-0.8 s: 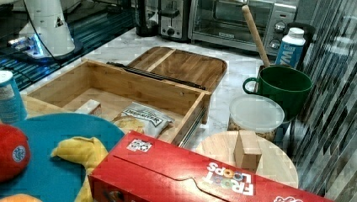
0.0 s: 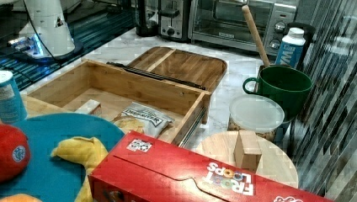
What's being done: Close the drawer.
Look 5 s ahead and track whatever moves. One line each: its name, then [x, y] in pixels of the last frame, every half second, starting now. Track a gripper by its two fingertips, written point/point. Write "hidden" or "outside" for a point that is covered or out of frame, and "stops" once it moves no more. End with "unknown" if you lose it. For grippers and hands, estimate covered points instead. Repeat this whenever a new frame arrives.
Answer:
wooden drawer with black handle: [124, 107] [124, 107] [124, 107] [124, 107] [124, 107] [124, 107] [121, 109] [119, 112] [116, 114] [105, 125] [89, 140]
Deep River chip bag: [139, 123] [139, 123] [139, 123] [139, 123] [139, 123] [139, 123] [137, 125] [134, 128] [132, 131] hidden hidden
small white carton: [85, 112] [85, 112] [85, 112] [85, 112] [85, 112] [85, 112] [82, 114] [79, 117] [76, 119] hidden hidden
black robot gripper: outside outside [157, 13]/[160, 11] [164, 28]/[166, 26] [170, 43]/[172, 41] [177, 58]/[179, 56] [170, 67]/[172, 64] [160, 74]/[163, 71] [151, 81]/[153, 79] [139, 92]/[142, 90] [127, 107]/[129, 104]

